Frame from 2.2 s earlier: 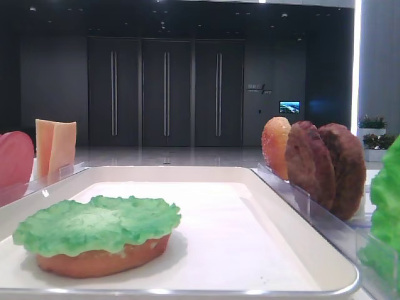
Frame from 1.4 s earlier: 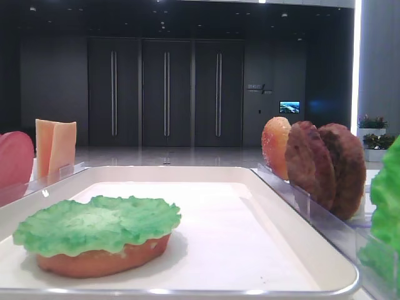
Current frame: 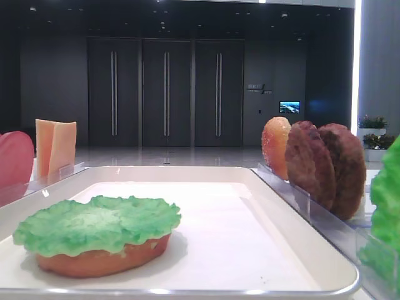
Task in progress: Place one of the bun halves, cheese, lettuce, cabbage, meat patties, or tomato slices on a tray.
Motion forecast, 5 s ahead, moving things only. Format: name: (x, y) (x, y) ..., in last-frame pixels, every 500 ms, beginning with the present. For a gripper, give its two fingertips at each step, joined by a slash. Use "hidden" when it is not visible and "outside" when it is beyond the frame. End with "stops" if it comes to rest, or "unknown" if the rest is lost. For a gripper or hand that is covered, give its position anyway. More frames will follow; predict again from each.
robot's left gripper: outside outside outside outside outside/(13, 69) outside/(24, 67) outside/(37, 107) outside/(41, 141) outside/(36, 161) outside/(34, 162) outside/(34, 171)

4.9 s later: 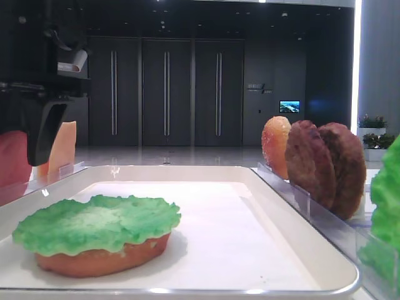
red tomato slice: (10, 170) (11, 171) (11, 170) (15, 146) (21, 105) (24, 64) hidden hidden (92, 68) (119, 50) (104, 67)
robot's left gripper: outside/(34, 171) outside/(30, 170) (5, 166)/(10, 167) (11, 142)/(16, 143) (25, 109)/(31, 110) (18, 55)/(24, 55) outside outside (62, 59)/(68, 55) (128, 41)/(132, 34) (95, 63)/(99, 56)

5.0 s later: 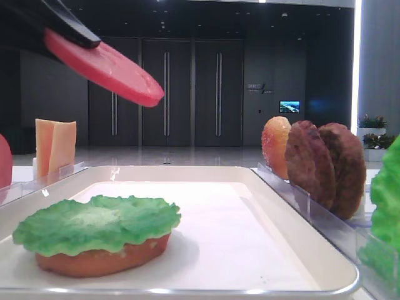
red tomato slice: (104, 67) (115, 144) (114, 159) (112, 161) (109, 165) (106, 168) (104, 171) (100, 178) (94, 187) (86, 195) (83, 201)
robot's left gripper: (95, 63)/(99, 56) (110, 138)/(114, 132) (109, 153)/(113, 146) (107, 155)/(111, 148) (101, 161)/(106, 154) (100, 162)/(105, 156) (98, 167)/(102, 160) (96, 170)/(101, 163) (80, 191)/(114, 145) (74, 194)/(118, 137) (42, 199)/(96, 151)

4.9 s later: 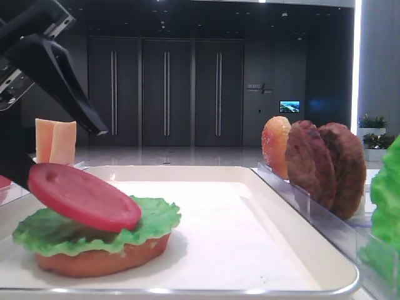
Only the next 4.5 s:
red tomato slice: (84, 197) (80, 211) (80, 216) stops
robot's left gripper: (52, 196)/(104, 145) (38, 192)/(94, 147) (64, 131)/(111, 93) outside/(13, 67) outside outside stops

